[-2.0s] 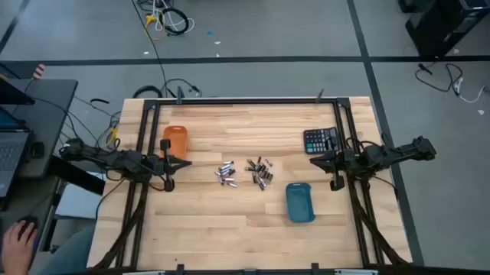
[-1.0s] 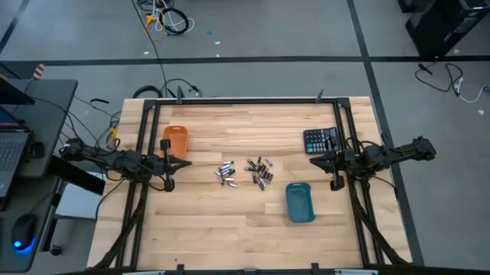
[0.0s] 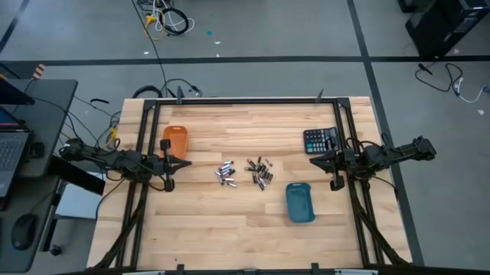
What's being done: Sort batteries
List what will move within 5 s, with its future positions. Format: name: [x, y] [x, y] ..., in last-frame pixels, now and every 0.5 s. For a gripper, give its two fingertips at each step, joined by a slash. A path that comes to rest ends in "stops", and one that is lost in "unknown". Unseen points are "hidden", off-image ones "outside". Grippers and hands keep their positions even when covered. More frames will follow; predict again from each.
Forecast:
robot's left gripper: [192, 163]/[192, 163] [191, 164]/[191, 164] [184, 163]/[184, 163] [184, 151]/[184, 151] [185, 147]/[185, 147] [203, 149]/[203, 149] [206, 158]/[206, 158] stops
robot's right gripper: [309, 162]/[309, 161] [309, 162]/[309, 161] [311, 160]/[311, 160] [316, 155]/[316, 155] [311, 134]/[311, 134] [271, 134]/[271, 134] [247, 149]/[248, 148] [241, 165]/[242, 161] [249, 169]/[250, 164] [246, 173]/[246, 166] [246, 175]/[247, 169]

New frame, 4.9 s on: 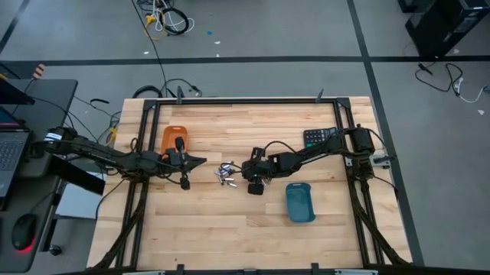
robot's left gripper: [207, 160]/[207, 160] [207, 160]/[207, 160] [207, 160]/[207, 160] [207, 160]/[207, 160] [206, 158]/[206, 158] [205, 156]/[205, 156] [205, 156]/[205, 156] [205, 156]/[205, 156] [203, 149]/[203, 149] [200, 141]/[200, 141] [200, 141]/[200, 142]
robot's right gripper: [246, 175]/[247, 168] [246, 176]/[247, 171] [246, 173]/[246, 172] [244, 165]/[244, 164] [281, 178]/[281, 177] [298, 193]/[297, 191] [295, 196]/[295, 191] [272, 173]/[273, 168] [246, 163]/[247, 158] [248, 164]/[251, 157] [250, 166]/[253, 159]

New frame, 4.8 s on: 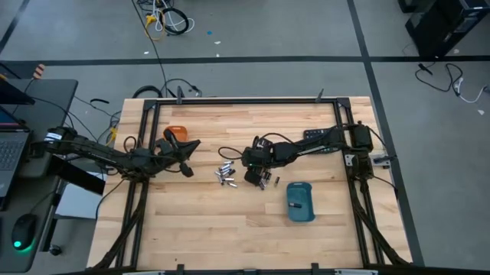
robot's right gripper: [249, 165]/[253, 157] [250, 167]/[252, 161] [250, 166]/[250, 165] [254, 167]/[254, 166] [293, 192]/[292, 190] [300, 200]/[299, 198] [296, 195]/[296, 190] [284, 185]/[284, 181] [269, 165]/[269, 161] [250, 162]/[251, 159] [252, 181]/[253, 179]

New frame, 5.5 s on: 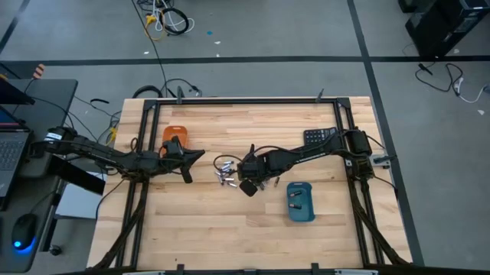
black and copper battery: [277, 181] [277, 181] [277, 181] [277, 181] [277, 181] [278, 182] [282, 183] [286, 184] stops
robot's right gripper: [253, 177]/[256, 174] [252, 180]/[256, 175] [251, 180]/[255, 176] [252, 179]/[256, 175] [254, 180]/[258, 176] [254, 181]/[257, 178] [254, 180]/[255, 179] [251, 177]/[251, 176] [273, 177]/[273, 176] [295, 198]/[295, 196] [294, 200]/[294, 196]

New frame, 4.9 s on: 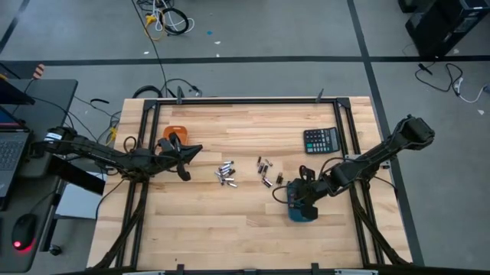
robot's right gripper: [294, 200]/[295, 196] [284, 183]/[284, 180] [271, 173]/[271, 169] [266, 174]/[264, 168] [267, 173]/[264, 166] [266, 173]/[263, 167] [265, 174]/[262, 168] [264, 174]/[262, 168] stops

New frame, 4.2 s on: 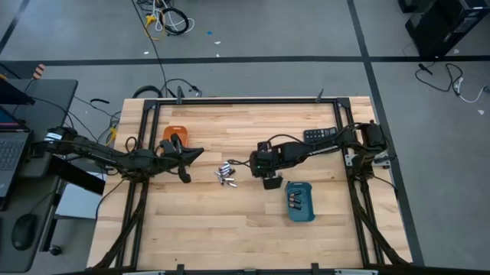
robot's right gripper: [260, 172]/[259, 165] [261, 176]/[260, 169] [260, 173]/[259, 168] [258, 172]/[257, 168] [257, 171]/[257, 171] [256, 165]/[256, 165] [266, 158]/[267, 157] [263, 163]/[266, 159] stops

